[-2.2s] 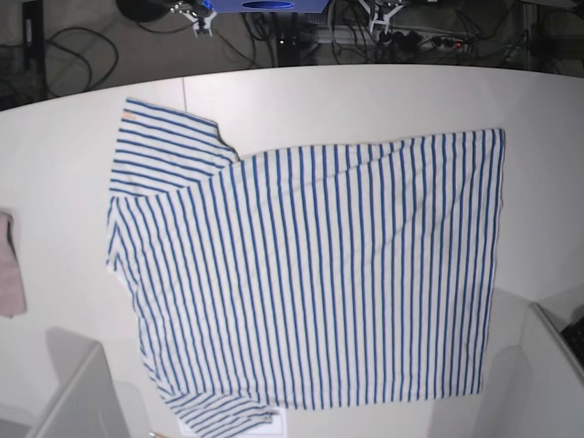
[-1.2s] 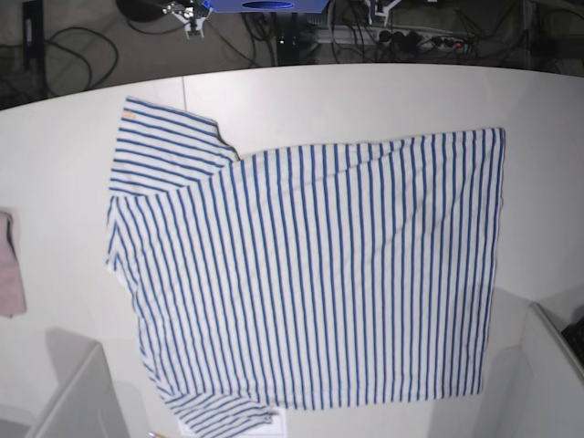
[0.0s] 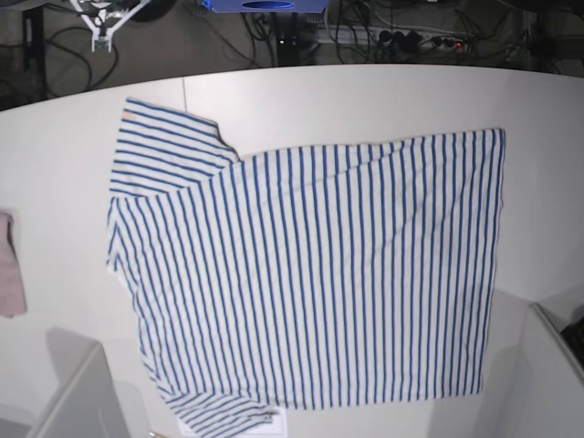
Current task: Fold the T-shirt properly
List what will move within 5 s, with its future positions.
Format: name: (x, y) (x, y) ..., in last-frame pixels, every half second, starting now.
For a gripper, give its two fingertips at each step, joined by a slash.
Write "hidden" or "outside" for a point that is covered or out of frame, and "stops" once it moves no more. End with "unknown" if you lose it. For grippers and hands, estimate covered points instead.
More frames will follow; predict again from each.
blue and white striped T-shirt: (301, 269) (301, 269) (301, 269) (301, 269) (301, 269) (301, 269) (301, 269) (301, 268) (302, 261) (302, 254) (304, 246)
robot's left gripper: outside (485, 50)/(484, 50) (504, 92)/(503, 92) (489, 107)/(450, 114) (537, 99)/(506, 111) (547, 113)/(519, 130) (528, 109)/(508, 131) (501, 135)/(485, 157) (486, 147)/(475, 164) (477, 151)/(477, 152) (487, 121)/(487, 121)
robot's right gripper: (114, 16)/(114, 16) (96, 84)/(96, 84) (128, 146)/(127, 146) (107, 164)/(90, 150) (115, 151)/(102, 137) (141, 147)/(131, 139) (140, 136)/(140, 136) (139, 136)/(139, 136) (139, 136)/(139, 135) (135, 134)/(135, 133) (129, 119)/(128, 119)

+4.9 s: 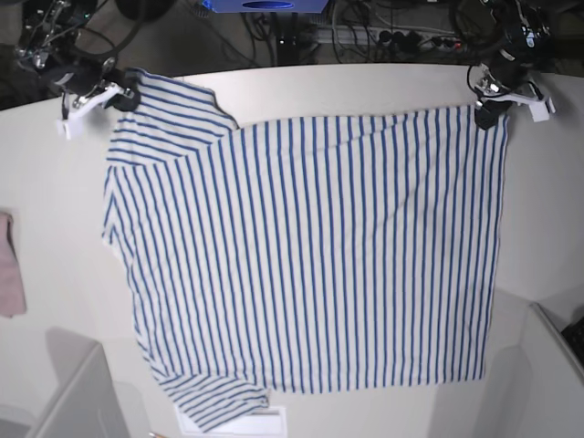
blue and white striped T-shirt: (303, 248) (309, 243) (311, 247) (313, 247) (314, 244) (315, 245) (319, 254) (322, 259) (320, 270) (316, 282) (314, 285)
robot's left gripper: (484, 126)/(484, 126) (498, 126)/(497, 126) (499, 155)/(498, 155) (500, 137)/(499, 137) (495, 121)/(495, 121) (495, 129)/(495, 129) (488, 169)/(487, 170) (499, 176)/(498, 176) (508, 187)/(507, 188) (506, 207)/(505, 207) (500, 228)/(499, 229)
robot's right gripper: (129, 113)/(129, 112) (133, 132)/(133, 131) (127, 176)/(126, 175) (125, 178)/(124, 177) (111, 174)/(110, 173) (112, 188)/(112, 188) (134, 216)/(133, 215) (129, 224)/(129, 223) (145, 245)/(144, 245) (151, 284)/(151, 284) (149, 293)/(149, 292)

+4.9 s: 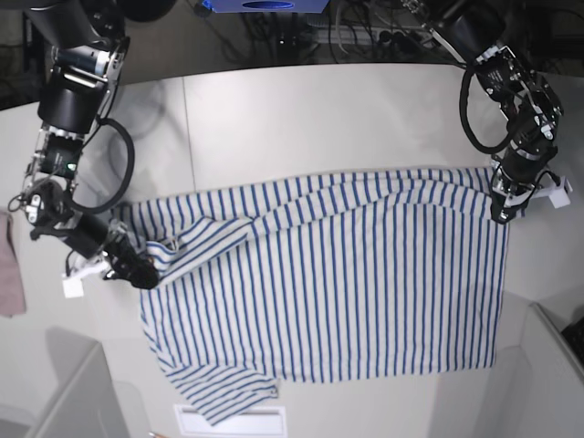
robot's left gripper: (499, 223)/(499, 223) (501, 226)/(501, 226) (496, 235)/(495, 235) (489, 263)/(489, 264) (483, 261)/(482, 262) (492, 265)/(484, 275) (517, 250)/(494, 271) (526, 175)/(509, 198) (528, 167)/(516, 193) (514, 195)/(503, 221) (499, 207)/(499, 208)
robot's right gripper: (148, 289)/(148, 289) (134, 297)/(133, 296) (142, 296)/(142, 296) (148, 298)/(148, 297) (147, 306)/(147, 305) (143, 322)/(138, 302) (114, 281)/(109, 264) (122, 215)/(117, 193) (123, 231)/(120, 209) (123, 232)/(120, 209) (122, 224)/(120, 213)

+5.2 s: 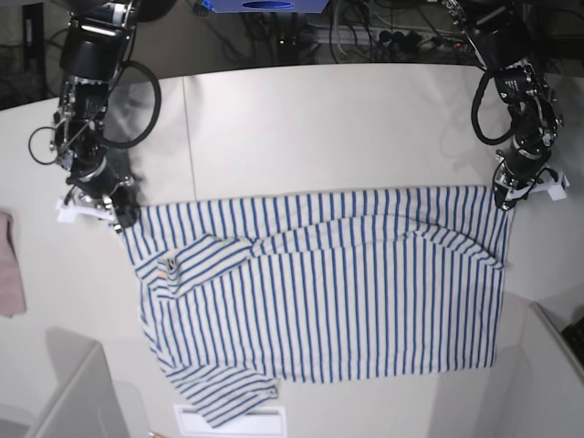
blue and white striped T-shirt: (312, 289) (312, 266) (312, 244) (311, 220) (309, 196) stops
robot's left gripper: (503, 207)/(503, 208) (520, 234)/(519, 235) (526, 182)/(525, 183) (523, 130)/(522, 131) (524, 118)/(522, 119) (523, 116)/(521, 117) (567, 117)/(543, 137) (545, 194)/(532, 202) (536, 180)/(536, 180) (535, 166)/(535, 166) (561, 179)/(530, 203)
robot's right gripper: (122, 224)/(122, 222) (94, 263)/(94, 261) (96, 196)/(96, 194) (95, 148)/(95, 146) (90, 129)/(90, 127) (95, 123)/(94, 120) (62, 155)/(60, 140) (103, 256)/(93, 241) (153, 305)/(130, 291) (167, 306)/(143, 294) (155, 296)/(154, 295)

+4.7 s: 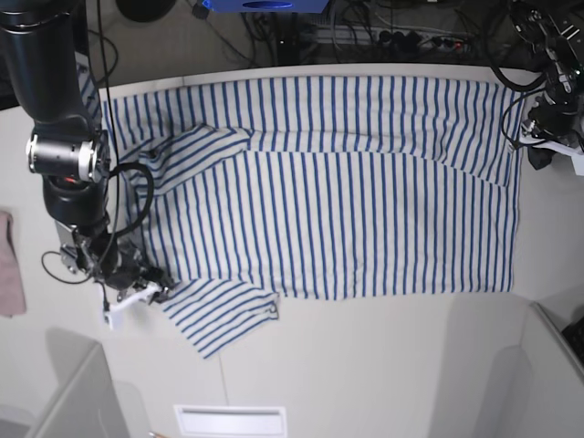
blue and white striped T-shirt: (309, 193) (309, 193) (309, 193) (309, 193) (309, 194) (309, 194) (309, 191) (309, 187) (309, 183) (310, 177) (310, 171)
robot's left gripper: (537, 166)/(535, 167) (572, 202)/(547, 231) (527, 266)/(493, 287) (521, 276)/(485, 293) (498, 284)/(497, 285) (494, 298)/(492, 299) (511, 273)/(509, 274) (521, 266)/(519, 267) (518, 257)/(516, 257) (530, 244)/(528, 245) (533, 234)/(531, 235)
robot's right gripper: (163, 302)/(148, 294) (157, 296)/(155, 295) (156, 295)/(155, 295) (154, 293)/(153, 292) (155, 293)/(154, 293) (153, 308)/(152, 307) (146, 298)/(145, 298) (137, 297)/(135, 297) (138, 287)/(137, 287) (123, 274)/(121, 273) (120, 268)/(119, 267)

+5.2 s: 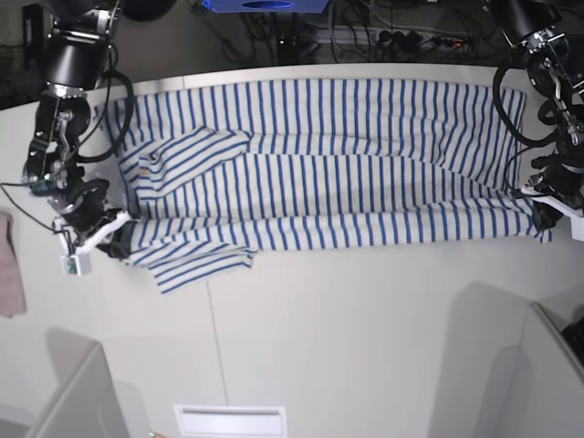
blue and white striped T-shirt: (310, 169) (306, 154) (303, 147) (302, 142) (301, 140) stops
robot's left gripper: (539, 227)/(537, 227) (536, 192)/(534, 192) (533, 164)/(531, 164) (533, 156)/(531, 156) (519, 142)/(517, 142) (526, 132)/(514, 132) (552, 142)/(508, 146) stops
robot's right gripper: (121, 262)/(120, 262) (117, 232)/(115, 232) (106, 206)/(104, 206) (113, 171)/(112, 171) (108, 184)/(106, 184) (114, 174)/(98, 175) (142, 199)/(126, 202) (130, 193)/(115, 192) (131, 182)/(116, 182) (123, 185)/(123, 185) (125, 169)/(124, 169)

